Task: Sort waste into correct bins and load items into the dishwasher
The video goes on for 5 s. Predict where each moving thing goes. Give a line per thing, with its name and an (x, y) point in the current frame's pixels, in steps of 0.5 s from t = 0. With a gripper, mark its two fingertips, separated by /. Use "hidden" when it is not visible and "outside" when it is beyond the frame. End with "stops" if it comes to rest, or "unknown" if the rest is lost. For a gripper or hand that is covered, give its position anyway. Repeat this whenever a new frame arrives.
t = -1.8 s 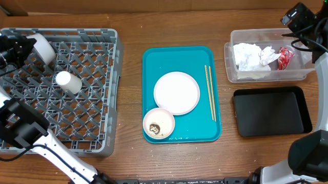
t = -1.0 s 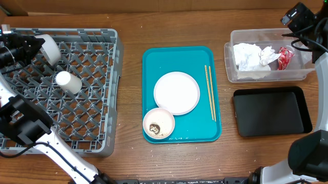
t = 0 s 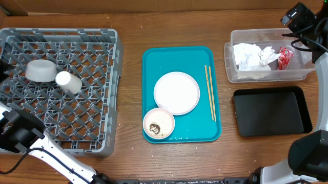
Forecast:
pale pink plate: (177, 93) (177, 93) (177, 93) (177, 93) (177, 93) (177, 93) (177, 93) (177, 93) (177, 93) (175, 90) (175, 77)
robot's left gripper: (10, 74)/(14, 67) (46, 49)/(46, 49) (40, 70)/(40, 70) (34, 67)/(34, 67) (134, 38)/(147, 35) (173, 58)/(186, 62) (173, 50)/(189, 52) (181, 58)/(196, 58) (197, 87)/(208, 88) (191, 86)/(198, 86) (195, 82)/(195, 82)
robot's right gripper: (288, 13)/(308, 32) (288, 13)/(308, 32) (288, 13)/(308, 32) (288, 13)/(308, 32) (288, 13)/(308, 32) (288, 13)/(308, 32) (288, 13)/(308, 32) (272, 6)/(288, 23) (280, 18)/(296, 39) (282, 23)/(298, 43) (282, 23)/(298, 43)

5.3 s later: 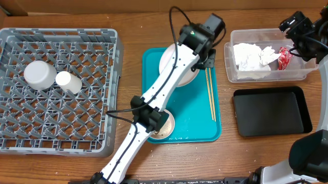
pale pink plate: (179, 64) (128, 31) (88, 40) (100, 41) (99, 46) (99, 56) (99, 56) (99, 56) (99, 56) hidden hidden
robot's left gripper: (200, 64)/(200, 64) (146, 22)/(146, 22) (100, 33)/(100, 33) (106, 35)/(107, 35) (103, 38)/(104, 37) (79, 43)/(86, 38) (139, 40)/(139, 40) (146, 54)/(146, 54) (113, 48)/(113, 48) (94, 45)/(94, 45) (140, 32)/(159, 30)
robot's right gripper: (282, 23)/(298, 44) (282, 24)/(298, 45) (282, 24)/(298, 45) (282, 24)/(298, 45) (282, 24)/(298, 45) (276, 23)/(291, 44) (264, 20)/(280, 39) (263, 21)/(279, 40) (264, 22)/(281, 41) (264, 22)/(281, 41) (262, 27)/(279, 46)

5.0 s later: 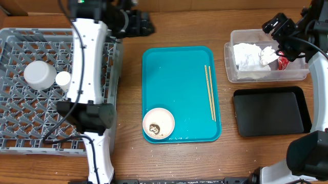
wooden chopstick: (209, 93) (209, 93) (209, 93) (209, 93) (209, 93) (208, 93) (208, 93) (202, 90) (163, 72) hidden (101, 53)
robot's left gripper: (140, 32)/(159, 30) (177, 45)/(201, 50) (166, 45)/(182, 45) (197, 64)/(211, 64) (196, 69)/(207, 68) (199, 71)/(208, 70) (206, 72)/(206, 72) (202, 66)/(202, 66) (168, 42)/(168, 42) (123, 38)/(123, 38) (103, 44)/(105, 45)
robot's right gripper: (262, 27)/(279, 46) (232, 33)/(254, 46) (238, 31)/(260, 45) (277, 33)/(293, 55) stops

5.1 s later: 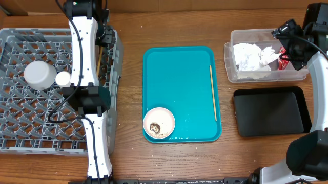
wooden chopstick: (101, 53) (104, 78) (105, 79) (105, 79) (105, 79) (105, 79) (105, 79) hidden hidden (105, 79) (105, 79)
wooden chopstick: (213, 93) (213, 93) (213, 93) (213, 93) (213, 93) (209, 93) (205, 90) (158, 65) (127, 62) (108, 71) (99, 75)
robot's left gripper: (100, 44)/(106, 45) (109, 44)/(121, 44) (170, 46)/(182, 45) (205, 66)/(214, 66) (207, 71)/(213, 72) (209, 72)/(211, 72) (207, 72)/(207, 72) (166, 27)/(166, 27) (114, 34)/(114, 35) (99, 43)/(104, 43) (93, 40)/(117, 39)

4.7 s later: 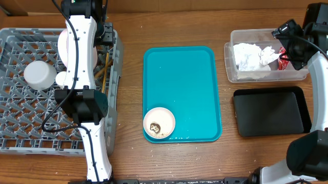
wooden chopstick: (99, 75) (99, 75) (99, 75) (99, 75) (99, 75) (99, 75) (102, 78) (104, 81) stops
robot's left gripper: (95, 43)/(109, 43) (100, 39)/(118, 36) (97, 51)/(97, 51) (81, 71)/(81, 71) (81, 75)/(81, 75) (89, 83)/(89, 83) (86, 85)/(86, 85) (92, 90)/(92, 90) (104, 60)/(111, 57) (99, 44)/(119, 38) (99, 44)/(119, 38)
robot's right gripper: (278, 34)/(293, 57) (280, 23)/(294, 46) (264, 27)/(278, 49) (266, 29)/(280, 52) (266, 30)/(280, 52) (265, 31)/(280, 53) (265, 32)/(280, 54) (265, 32)/(279, 54) (252, 37)/(269, 57) (177, 73)/(203, 74) (174, 116)/(186, 111)

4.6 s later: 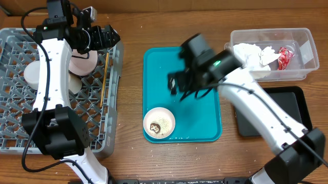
small pink bowl with food scraps: (159, 123) (159, 123) (160, 123) (169, 120) (188, 104) (199, 94) (198, 94) (198, 94) (199, 92) (216, 84) (265, 84)
robot's right gripper: (170, 86)/(195, 82) (173, 117)/(184, 112) (172, 124)/(182, 119) (182, 113)/(196, 109) (211, 75)/(231, 76) (176, 88)/(188, 85) (181, 95)/(190, 93) (182, 95)/(187, 94) (187, 98)/(187, 98) (203, 77)/(203, 77) (256, 72)/(256, 72)

